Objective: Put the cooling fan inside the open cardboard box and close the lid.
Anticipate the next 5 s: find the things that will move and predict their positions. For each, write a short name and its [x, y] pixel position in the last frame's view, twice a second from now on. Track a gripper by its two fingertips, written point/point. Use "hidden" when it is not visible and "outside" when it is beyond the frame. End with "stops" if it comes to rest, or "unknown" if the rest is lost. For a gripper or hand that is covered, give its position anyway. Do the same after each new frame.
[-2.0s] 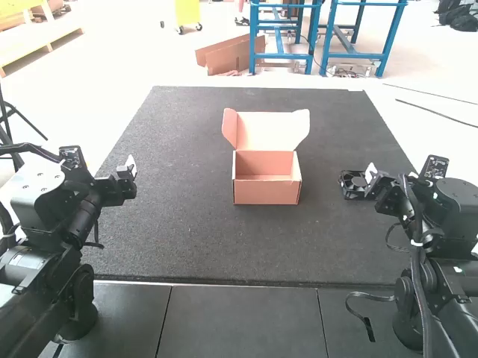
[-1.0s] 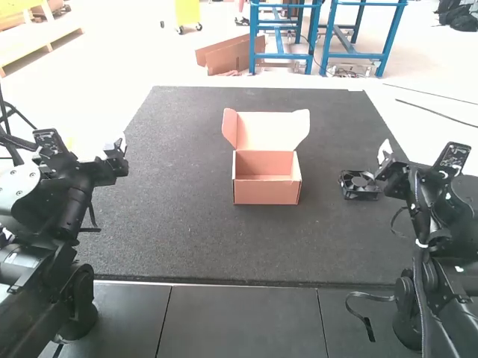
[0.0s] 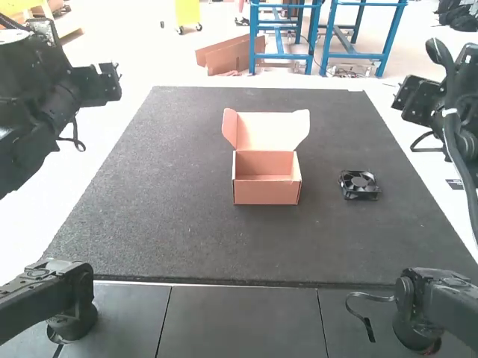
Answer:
black cooling fan: [360, 185] [360, 185] [360, 185] [360, 185] [360, 185] [360, 185] [361, 185] [364, 186] [367, 168] [367, 131] [307, 131]
robot's left gripper: [73, 71]/[119, 67] [87, 90]/[129, 88] [100, 98]/[140, 96] [116, 90]/[154, 89] [116, 91]/[155, 90] [118, 94]/[156, 93] [119, 94]/[157, 93] [119, 95]/[157, 94] [120, 99]/[157, 99] [117, 112]/[155, 112] [109, 126]/[148, 127]
robot's right gripper: [403, 89]/[447, 100] [385, 98]/[425, 107] [373, 144]/[411, 145] [383, 165]/[418, 165] [377, 172]/[409, 172] [373, 174]/[403, 174] [375, 186]/[401, 185] [381, 186]/[381, 186] [382, 171]/[382, 171] [388, 134]/[388, 134] [329, 132]/[329, 132]

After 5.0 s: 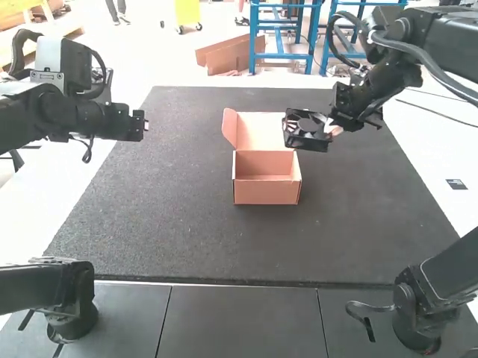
black cooling fan: [307, 131] [261, 134] [262, 149] [267, 164] [272, 178] stops
robot's left gripper: [109, 126]/[148, 127] [105, 123]/[145, 124] [103, 120]/[144, 121] [103, 120]/[144, 121] [109, 98]/[149, 99] [136, 105]/[171, 106] [153, 108]/[185, 109] [168, 106]/[199, 109] [194, 110]/[223, 112] [204, 113]/[232, 115] [209, 118]/[237, 119]
robot's right gripper: [329, 132]/[329, 132] [280, 135]/[280, 135] [279, 147]/[279, 147] [285, 168]/[287, 168] [275, 110]/[297, 117] [306, 94]/[337, 103] [321, 87]/[351, 96] [308, 93]/[335, 102] [299, 107]/[325, 116] [295, 114]/[321, 118] [299, 114]/[313, 115]

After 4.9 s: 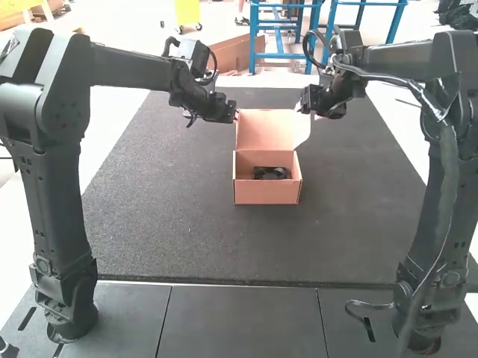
brown cardboard box: [269, 157] [268, 157] [268, 156] [267, 156] [267, 157] [267, 159] [267, 165] [267, 169] stops
robot's left gripper: [209, 118]/[237, 119] [208, 121]/[236, 121] [213, 123]/[242, 124] [213, 126]/[242, 128] [208, 127]/[238, 129] [209, 136]/[239, 139] [209, 142]/[239, 146] [202, 148]/[232, 153] [195, 138]/[226, 143] [187, 110]/[220, 115] [213, 111]/[244, 117]
robot's right gripper: [297, 113]/[315, 115] [302, 114]/[304, 115] [295, 115]/[295, 115] [298, 125]/[298, 125] [298, 135]/[298, 135] [298, 145]/[298, 145] [299, 166]/[299, 166] [299, 175]/[299, 175] [286, 169]/[315, 168] [311, 141]/[342, 144] [341, 120]/[376, 124]

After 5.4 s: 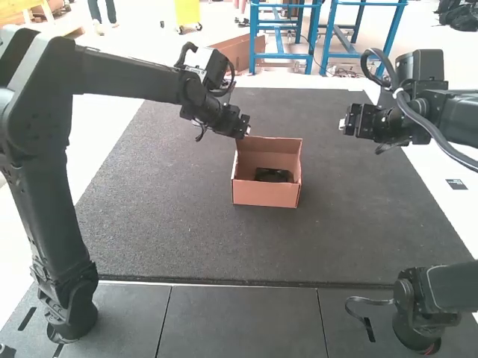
robot's left gripper: [219, 125]/[248, 132] [223, 144]/[252, 152] [222, 161]/[250, 170] [220, 129]/[250, 136] [191, 69]/[227, 72] [142, 86]/[180, 85] [107, 131]/[148, 131] [98, 145]/[140, 148] [100, 158]/[141, 160] [79, 160]/[123, 158] [81, 163]/[124, 161]
robot's right gripper: [343, 127]/[378, 131] [344, 132]/[378, 137] [343, 132]/[377, 137] [343, 132]/[377, 137] [348, 104]/[385, 105] [355, 114]/[393, 112] [369, 120]/[413, 117] [364, 147]/[406, 144] [368, 155]/[411, 152] [367, 164]/[408, 164] [368, 171]/[408, 173]

